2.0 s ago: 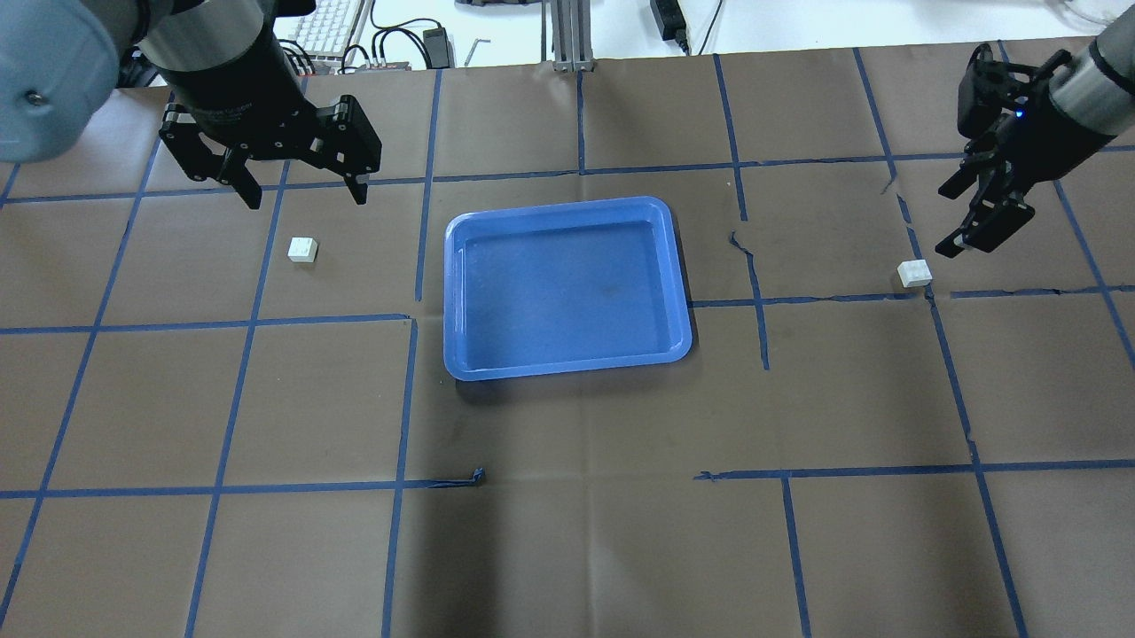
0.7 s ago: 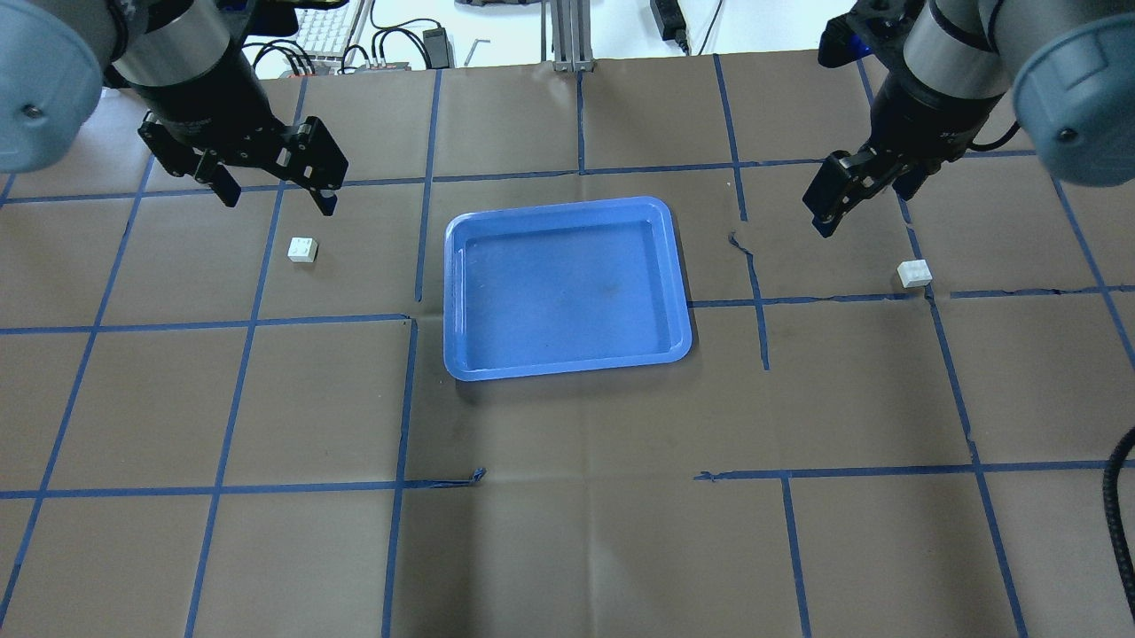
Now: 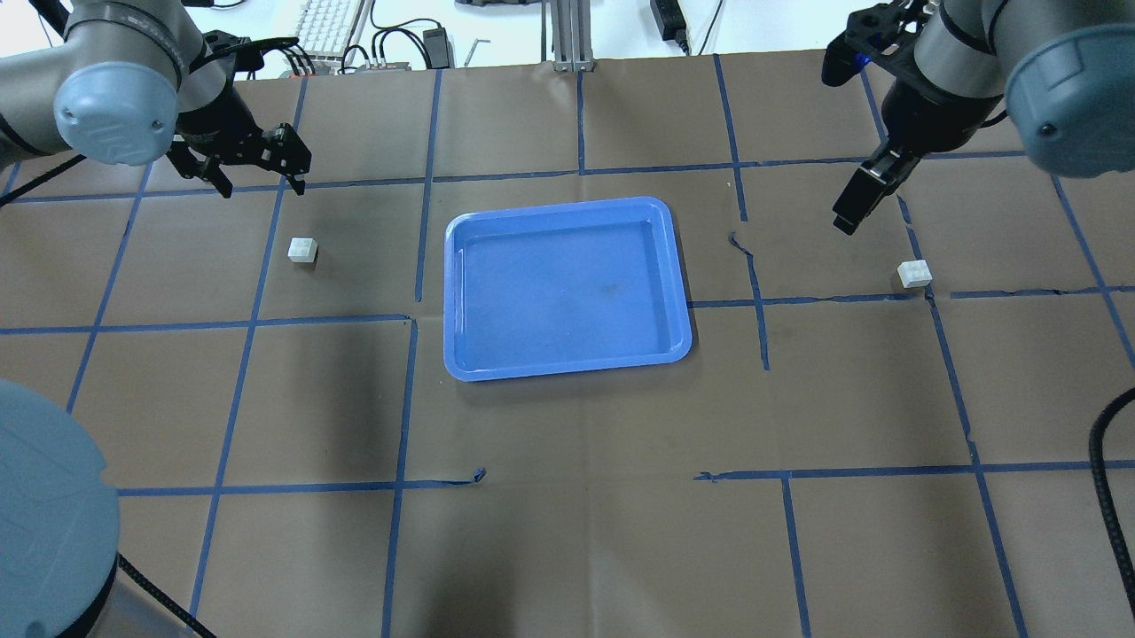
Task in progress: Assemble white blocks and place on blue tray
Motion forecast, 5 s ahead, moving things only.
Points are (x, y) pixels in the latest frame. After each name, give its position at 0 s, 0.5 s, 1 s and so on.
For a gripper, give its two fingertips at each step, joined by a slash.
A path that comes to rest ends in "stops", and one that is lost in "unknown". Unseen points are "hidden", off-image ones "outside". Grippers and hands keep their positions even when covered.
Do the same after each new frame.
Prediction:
white block: (303, 250) (303, 250) (303, 250) (303, 250) (340, 245) (396, 239) (452, 232) hidden hidden hidden hidden
white block: (913, 273) (913, 273) (913, 273) (913, 273) (913, 270) (913, 266) (913, 262) (894, 238) (875, 214) (858, 218) (841, 236)
robot's left gripper: (232, 189)/(299, 186) (267, 214)/(326, 211) (271, 234)/(325, 237) (273, 236)/(322, 239) (287, 238)/(313, 240) (335, 217)/(356, 222) (477, 229)/(496, 241) (529, 275)/(539, 294) (547, 284)/(553, 304) (562, 274)/(567, 294) (559, 279)/(564, 300)
robot's right gripper: (843, 227)/(893, 179) (911, 226)/(924, 170) (939, 230)/(929, 172) (937, 267)/(921, 214) (934, 287)/(918, 236) (926, 285)/(914, 250) (926, 269)/(920, 249) (927, 238)/(922, 216) (892, 218)/(888, 195) (859, 241)/(856, 218) (850, 249)/(847, 226)

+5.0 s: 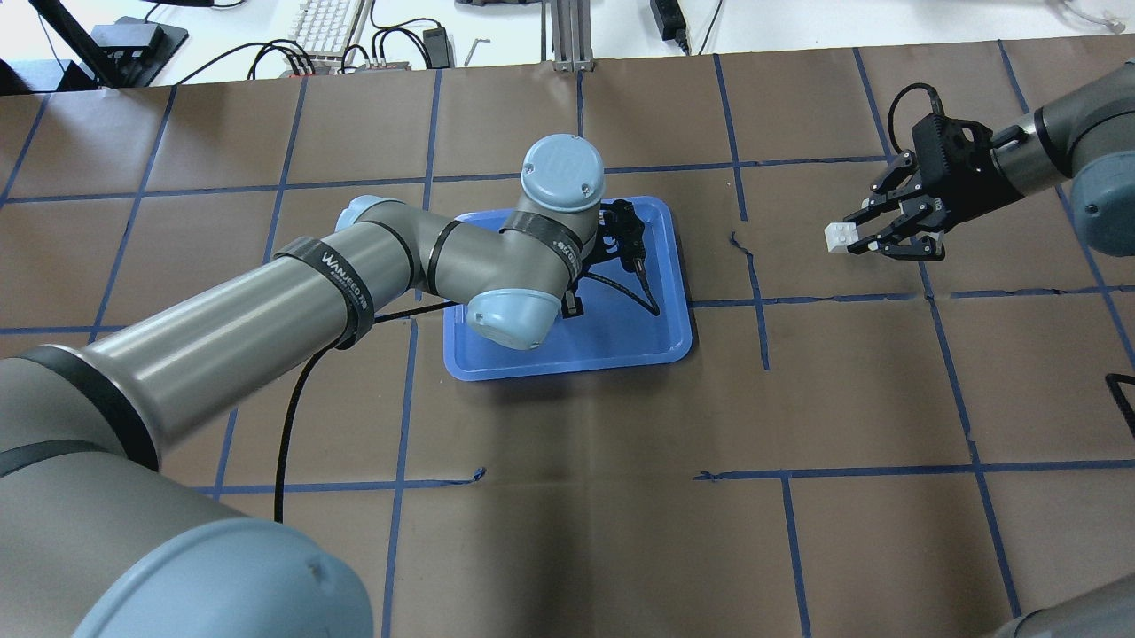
white block: (841, 236) (834, 237) (807, 237) (740, 237) (656, 250) (603, 268) (585, 278) (581, 283) (577, 288) stops
robot's left gripper: (559, 279)/(564, 300) (556, 277)/(562, 304) (515, 235)/(536, 292) (418, 208)/(456, 267) (391, 218)/(448, 268) (332, 220)/(417, 232) (317, 211)/(405, 209) (309, 210)/(398, 206) (306, 209)/(395, 205) (295, 209)/(385, 205) (285, 211)/(376, 205)
robot's right gripper: (850, 249)/(847, 226) (847, 250)/(844, 226) (819, 251)/(815, 228) (751, 251)/(747, 228) (666, 261)/(664, 238) (607, 278)/(607, 257) (590, 290)/(591, 269) (592, 295)/(593, 275) (587, 298)/(588, 278) (581, 302)/(582, 282) (582, 305)/(582, 285)

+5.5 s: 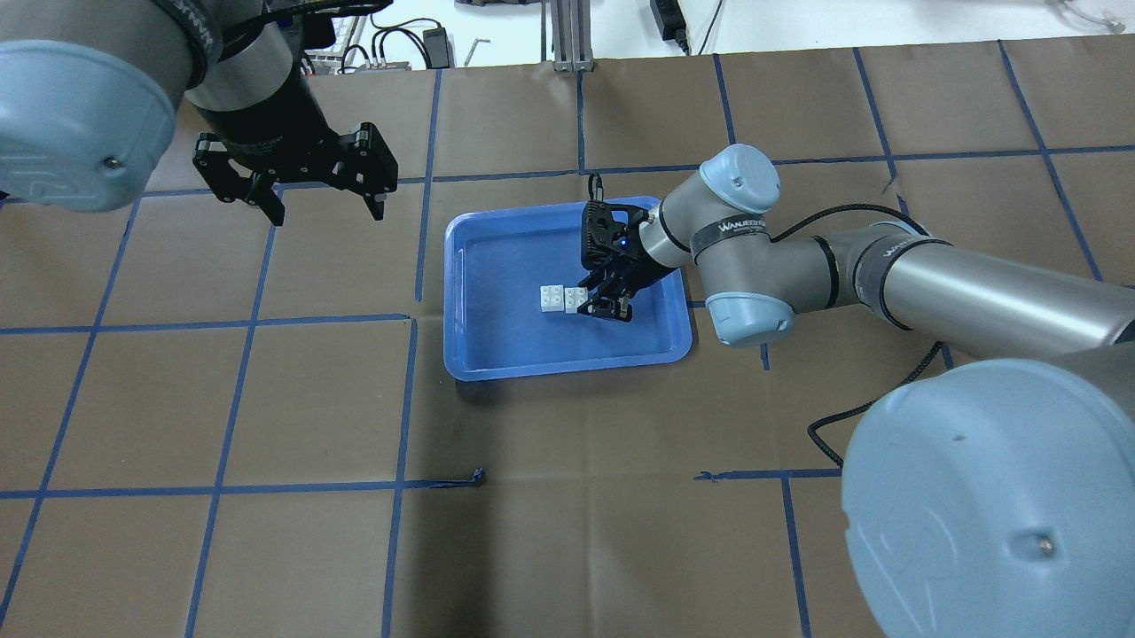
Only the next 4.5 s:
robot's right gripper: (582, 310)/(582, 290) (580, 308)/(580, 287) (579, 308)/(580, 287) (579, 308)/(580, 286) (580, 311)/(581, 271) (588, 284)/(596, 230) (630, 270)/(657, 220) (692, 266)/(739, 226) (758, 242)/(833, 221) (786, 217)/(880, 210)

